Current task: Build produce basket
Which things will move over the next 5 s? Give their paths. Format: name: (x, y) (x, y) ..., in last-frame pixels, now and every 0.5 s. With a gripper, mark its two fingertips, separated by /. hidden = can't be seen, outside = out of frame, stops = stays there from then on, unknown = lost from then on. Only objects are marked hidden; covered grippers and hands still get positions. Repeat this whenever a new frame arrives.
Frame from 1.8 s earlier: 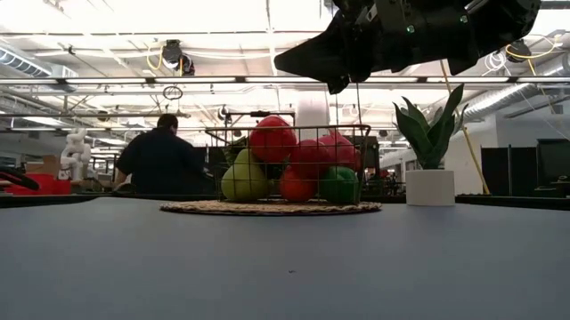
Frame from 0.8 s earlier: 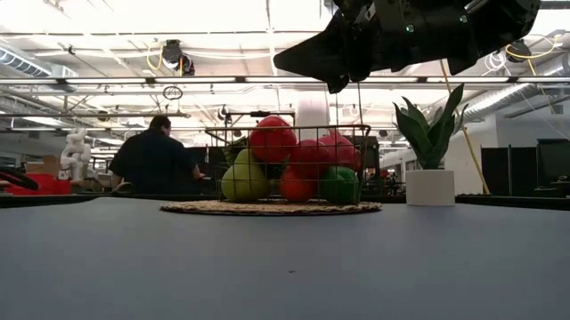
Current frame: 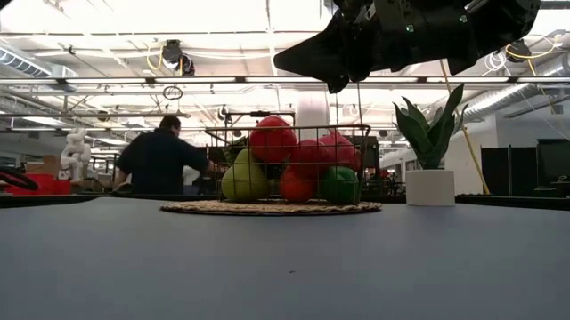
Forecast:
red bell pepper: hidden hidden hidden hidden hidden hidden (34, 60) (197, 73) (238, 106) (240, 128) (240, 130)
robot's left gripper: outside outside outside outside outside outside outside (220, 36)/(220, 35) (248, 75)/(250, 75) (236, 118)/(242, 117) (246, 99)/(255, 88)
robot's right gripper: (272, 62)/(272, 62) (272, 62)/(272, 62) (272, 62)/(272, 62) (272, 62)/(272, 62) (273, 62)/(273, 62) (272, 60)/(272, 60) (271, 53)/(271, 53) (271, 48)/(271, 48) (276, 66)/(276, 66) (275, 59)/(275, 59) (274, 52)/(274, 52)

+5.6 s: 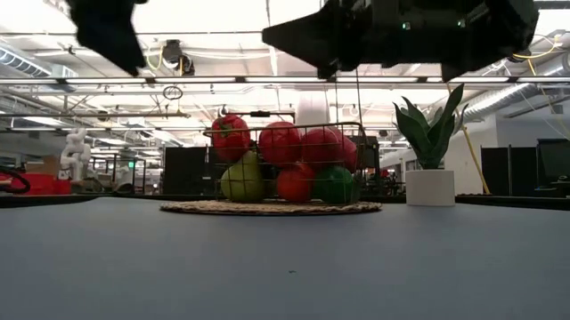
robot's left gripper: (142, 78)/(149, 70) outside outside outside outside outside (149, 75)/(149, 75) (44, 96)/(43, 94) outside outside outside
robot's right gripper: (263, 35)/(263, 35) (132, 78)/(138, 82) (121, 110)/(131, 113) (121, 111)/(131, 113) (122, 113)/(131, 115) (130, 136)/(139, 138) (175, 181)/(184, 176) (180, 181)/(187, 175) (168, 147)/(175, 143) (157, 117)/(164, 116) (146, 94)/(153, 92)

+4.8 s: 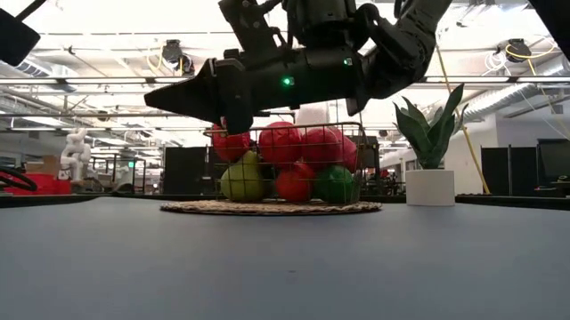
round red fruit: hidden hidden hidden (34, 122) (248, 53) hidden hidden hidden (305, 129) stops
robot's left gripper: outside outside outside (15, 95)/(15, 95) (244, 35)/(245, 35) (314, 65)/(314, 65) (297, 121)/(299, 121) (289, 75)/(294, 75) (242, 52)/(245, 48) (179, 68)/(180, 62) (159, 81)/(160, 76)
robot's right gripper: (148, 100)/(156, 98) (146, 95)/(153, 91) (146, 95)/(153, 92) (143, 109)/(151, 109) (121, 125)/(125, 113) (188, 196)/(193, 183) (215, 200)/(222, 187) (296, 68)/(303, 62) (426, 29)/(426, 29) (442, 26)/(442, 27) (441, 31)/(441, 31)

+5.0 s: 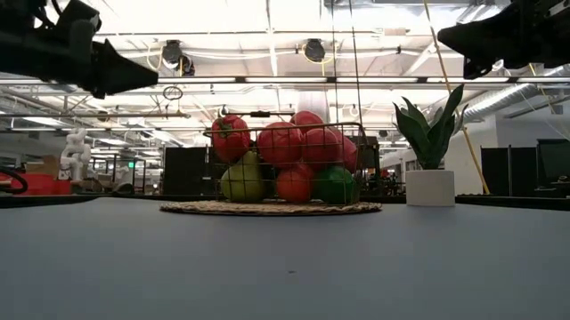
robot's left gripper: (159, 81)/(160, 76) (150, 92)/(150, 86) (150, 95)/(150, 90) (140, 88)/(140, 83) (137, 90)/(138, 86) (139, 95)/(139, 91) stops
robot's right gripper: (441, 31)/(441, 31) (441, 35)/(441, 35) (449, 47)/(449, 47) (464, 50)/(464, 50) (491, 37)/(491, 37) (483, 31)/(483, 31) (443, 80)/(443, 80) (461, 78)/(461, 78) (464, 48)/(464, 48) stops

